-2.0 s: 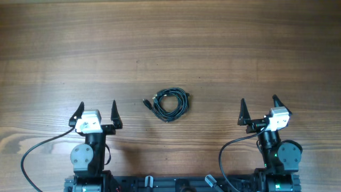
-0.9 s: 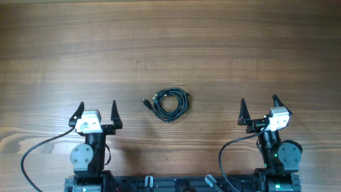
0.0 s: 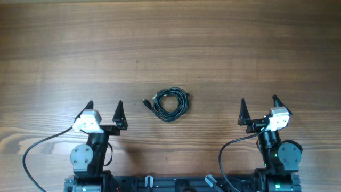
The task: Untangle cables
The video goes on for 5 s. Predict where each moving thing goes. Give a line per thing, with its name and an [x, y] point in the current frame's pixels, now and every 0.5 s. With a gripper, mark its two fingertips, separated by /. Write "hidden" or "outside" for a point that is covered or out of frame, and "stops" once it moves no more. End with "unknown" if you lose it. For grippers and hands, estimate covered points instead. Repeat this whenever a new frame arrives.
robot's left gripper: [92, 102]/[120, 102] [93, 94]/[120, 98] [90, 84]/[118, 82] [110, 85]/[133, 82] [100, 90]/[126, 81] [103, 96]/[128, 84] [104, 97]/[130, 86] [118, 99]/[145, 91] [125, 99]/[152, 92] [132, 97]/[158, 89] [132, 98]/[158, 90]

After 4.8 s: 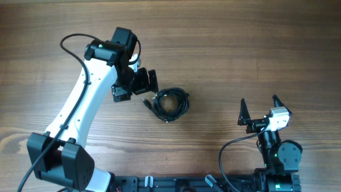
short black cable: [170, 103] [170, 103] [170, 103] [170, 103] [170, 103] [170, 103] [170, 103] [170, 103] [170, 103] [170, 99] [167, 90]
robot's left gripper: [131, 98]/[157, 91] [131, 100]/[157, 92] [131, 100]/[157, 92] [136, 100]/[162, 94] [134, 100]/[159, 92] [130, 99]/[154, 90] [116, 98]/[139, 85] stops
robot's right gripper: [243, 100]/[273, 96] [243, 100]/[273, 96] [243, 100]/[273, 96] [241, 100]/[269, 95] [242, 96]/[268, 87] [200, 93]/[219, 92] [185, 97]/[201, 97] [182, 86]/[191, 84] [179, 90]/[183, 89] [179, 89]/[180, 89] [175, 76]/[175, 76]

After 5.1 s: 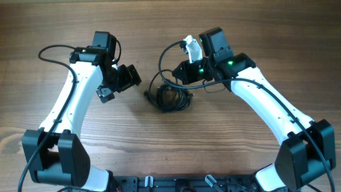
short black cable: [167, 89] [166, 70] [165, 72] [165, 72] [180, 78] [178, 58] [176, 55] [182, 63] [174, 81] [176, 82] [187, 62]
coiled black cable bundle: [169, 99] [174, 89] [172, 91] stops
robot's left gripper: [115, 96]/[138, 83] [114, 97]/[137, 84] [114, 97]/[137, 84] [115, 97]/[139, 85] [135, 91]/[155, 79] [153, 95]/[170, 78] [154, 82]/[166, 67] [152, 73]/[153, 73] [138, 78]/[152, 56] [131, 90]/[148, 70] [131, 90]/[148, 71]
robot's right gripper: [173, 73]/[173, 73] [170, 55]/[170, 55] [162, 51]/[162, 51] [170, 48]/[170, 47] [185, 53]/[185, 54] [184, 27]/[184, 27] [179, 20]/[179, 21] [181, 30]/[181, 30] [184, 46]/[184, 46] [186, 70]/[205, 75] [192, 68]/[193, 68]

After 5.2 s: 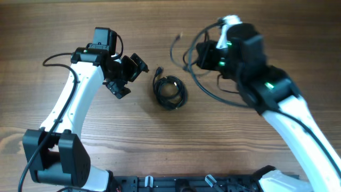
short black cable: [191, 55] [188, 46] [181, 50] [185, 61] [190, 70] [185, 70] [178, 71] [168, 76] [170, 72] [177, 57] [194, 44]
robot's left gripper: [131, 90]/[148, 71] [152, 81]/[166, 62] [156, 73]/[167, 54] [159, 64]/[159, 64] [135, 70]/[135, 70] [135, 75]/[143, 52] [166, 74]/[172, 47] [170, 60]/[171, 45] [167, 50]/[167, 49] [134, 55]/[134, 55] [128, 65]/[129, 61]
robot's right gripper: [199, 44]/[199, 44] [198, 32]/[198, 32] [187, 31]/[187, 31] [186, 40]/[187, 40] [238, 55]/[239, 55] [208, 46]/[208, 46] [183, 45]/[183, 45] [167, 54]/[167, 54] [188, 56]/[188, 56] [217, 55]/[218, 55] [219, 48]/[219, 48]

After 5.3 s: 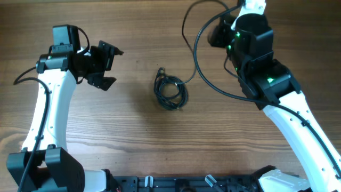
short black cable: [205, 36] [259, 32] [248, 29] [274, 26] [281, 25] [282, 25] [296, 22] [307, 20] stops
robot's left gripper: [116, 78]/[123, 53] [123, 79]/[135, 56] [130, 79]/[146, 58] [130, 79]/[145, 57] [130, 79]/[145, 58] [130, 79]/[145, 58] [130, 80]/[145, 58] [130, 80]/[145, 59] [117, 93]/[134, 72] [114, 99]/[133, 80] [110, 99]/[130, 80]
robot's right gripper: [222, 14]/[223, 14] outside [275, 5]/[275, 5] [313, 13]/[340, 25] [280, 25]/[302, 37] [297, 31]/[311, 48] [323, 15]/[324, 16] [286, 22]/[303, 35] [274, 24]/[295, 40] [193, 65]/[217, 70] [182, 69]/[205, 78]

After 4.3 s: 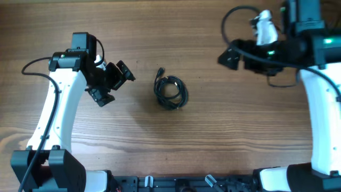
coiled black cable bundle: [170, 91] [170, 91] [170, 91] [170, 91] [170, 91] [170, 91] [170, 91] [170, 91] [169, 86] [169, 77] [168, 72]
robot's left gripper: [115, 98]/[134, 79] [111, 98]/[131, 80] [109, 99]/[129, 81] [109, 102]/[130, 84] [107, 99]/[127, 80] [106, 99]/[125, 80] [97, 99]/[113, 77] [97, 99]/[113, 77] [97, 99]/[113, 77] [97, 99]/[113, 77] [99, 102]/[115, 80]
robot's right gripper: [217, 61]/[242, 66] [185, 68]/[208, 77] [168, 79]/[192, 87] [169, 77]/[194, 78] [170, 87]/[189, 78] [157, 98]/[165, 92] [160, 100]/[167, 95] [163, 97]/[163, 97] [156, 75]/[157, 75] [166, 66]/[167, 65] [163, 62]/[163, 62]

